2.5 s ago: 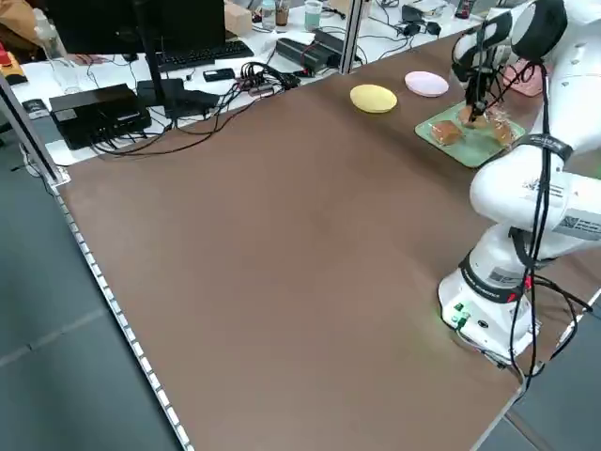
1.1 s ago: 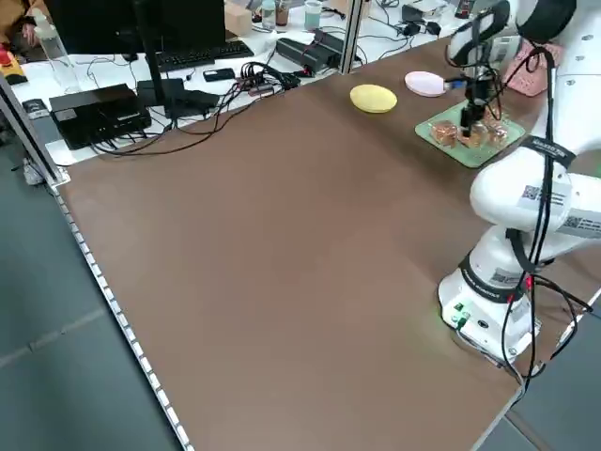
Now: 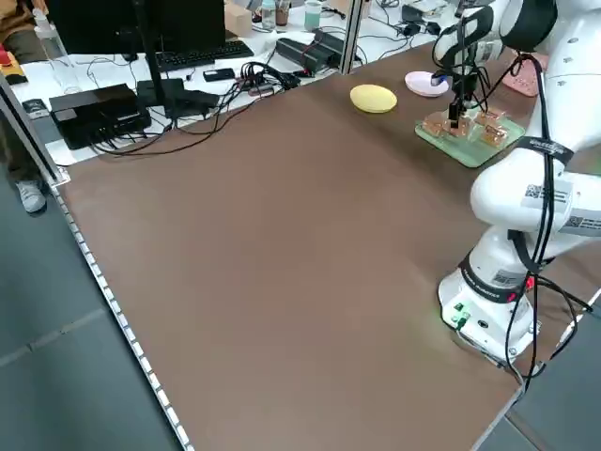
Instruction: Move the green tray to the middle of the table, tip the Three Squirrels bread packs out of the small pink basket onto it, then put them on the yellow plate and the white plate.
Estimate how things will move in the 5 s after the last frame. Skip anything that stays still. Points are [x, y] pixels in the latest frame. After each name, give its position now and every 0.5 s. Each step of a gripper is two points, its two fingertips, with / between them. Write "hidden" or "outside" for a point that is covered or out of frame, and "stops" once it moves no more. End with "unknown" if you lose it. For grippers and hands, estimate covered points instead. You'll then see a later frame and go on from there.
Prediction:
wrapped bread pack: [457, 127] [460, 132] [464, 138] [467, 144] stops
robot's left gripper: [458, 123]/[453, 128] [469, 136]/[464, 140] [469, 133]/[462, 139] [477, 101]/[471, 112] [480, 88]/[484, 100] [501, 91]/[499, 105] [498, 95]/[488, 106] [504, 93]/[490, 103] [495, 91]/[481, 100] [495, 100]/[477, 108] [510, 112]/[490, 118]

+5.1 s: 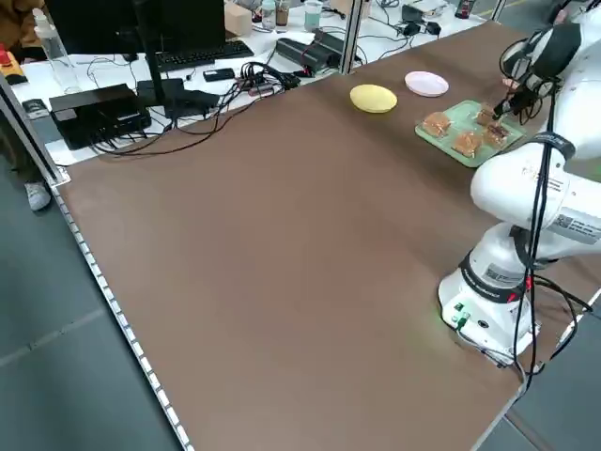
wrapped bread pack: [487, 116] [485, 115] [482, 114] [478, 113] [472, 111] [466, 110] stops
robot's left gripper: [513, 114]/[493, 119] [507, 118]/[488, 123] [497, 116]/[478, 121] [488, 117]/[470, 122] [476, 107]/[459, 112] [481, 110]/[464, 116] [484, 102]/[467, 110] [483, 97]/[465, 106] [480, 90]/[462, 99] [490, 117]/[473, 119] [499, 124]/[480, 124]

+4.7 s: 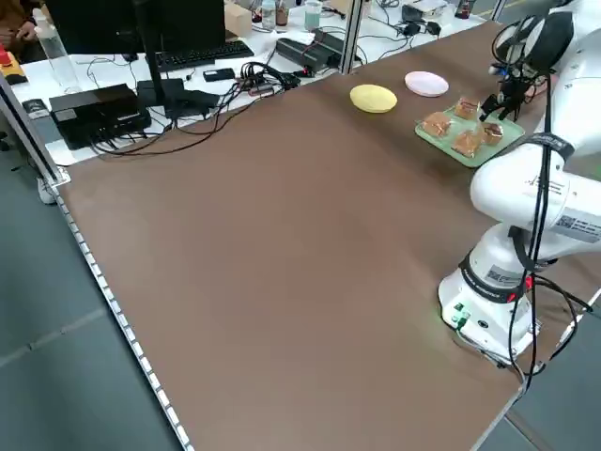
robot's left gripper: [498, 119]/[480, 121] [499, 126]/[479, 125] [496, 130]/[477, 130] [497, 128]/[478, 129] [496, 114]/[478, 121] [493, 103]/[476, 112] [498, 106]/[480, 109] [497, 136]/[479, 136] [493, 130]/[476, 131] [490, 126]/[472, 129] [486, 123]/[469, 127]

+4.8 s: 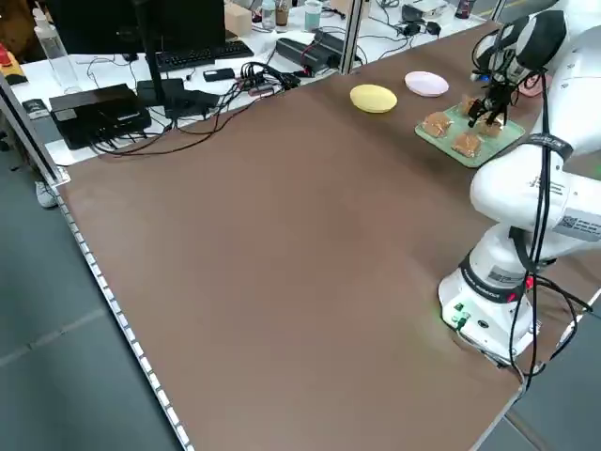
robot's left gripper: [487, 123]/[469, 127] [486, 122]/[469, 127] [470, 123]/[455, 126] [469, 122]/[453, 126] [482, 126]/[467, 129] [499, 130]/[483, 133] [504, 120]/[488, 125] [503, 102]/[487, 108] [454, 72]/[437, 75] [392, 46]/[373, 51] [363, 16]/[341, 21]

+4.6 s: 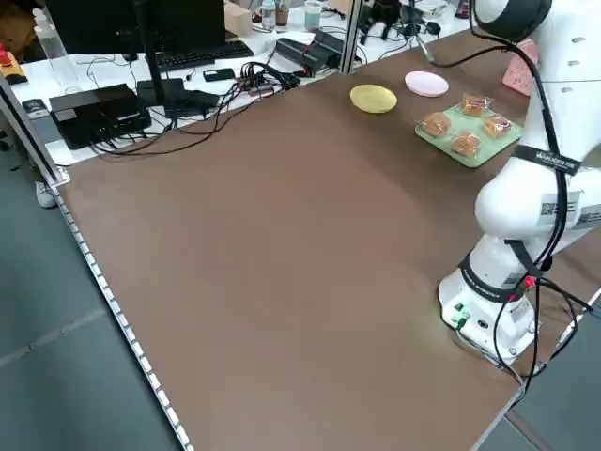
wrapped bread pack: [436, 124] [436, 124] [436, 124] [436, 124] [436, 124] [436, 124] [436, 124] [436, 124] [438, 125] [439, 125] [426, 114]
wrapped bread pack: [496, 125] [496, 125] [496, 125] [496, 125] [496, 125] [496, 125] [497, 126] [497, 126] [497, 125] [496, 125] [493, 106]
robot's left gripper: [381, 39]/[362, 44] [360, 12]/[338, 17] [365, 19]/[338, 23] [386, 41]/[360, 45] [424, 70]/[403, 77] [430, 95]/[415, 104] [433, 104]/[419, 113] [440, 109]/[426, 117] [439, 113]/[425, 120] [438, 120]/[428, 126] [433, 113]/[424, 117]
robot's right gripper: outside outside [520, 17]/[509, 20] [506, 73]/[491, 76] [503, 95]/[487, 98] [503, 107]/[488, 111] [502, 119]/[487, 122] [503, 120]/[489, 124] [499, 121]/[491, 124] [498, 120]/[491, 122] [494, 108]/[488, 109]

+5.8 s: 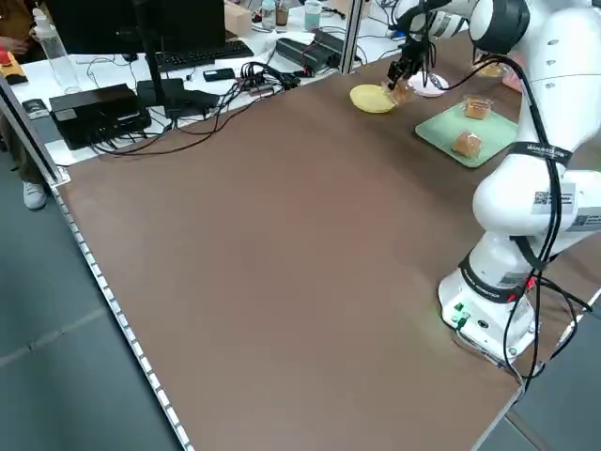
wrapped bread pack: [399, 91] [390, 91] [381, 91] [372, 91] [374, 94] stops
wrapped bread pack: [488, 67] [469, 68] [450, 70] [431, 71] [428, 76] [426, 81] stops
robot's left gripper: [400, 86]/[390, 89] [388, 85]/[377, 88] [381, 77]/[369, 81] [373, 83]/[361, 87] [380, 84]/[366, 88] [384, 79]/[366, 86] [392, 87]/[375, 92] [428, 104]/[414, 111] [459, 115]/[448, 123] [474, 125]/[464, 134] [471, 134]/[461, 142]
robot's right gripper: [490, 61]/[484, 61] [482, 41]/[476, 41] [453, 42]/[447, 43] [435, 65]/[430, 66] [431, 73]/[427, 76] [432, 69]/[423, 73] [442, 55]/[430, 60] [474, 61]/[464, 66] [483, 93]/[476, 99] [482, 101]/[476, 109] [479, 104]/[474, 113]

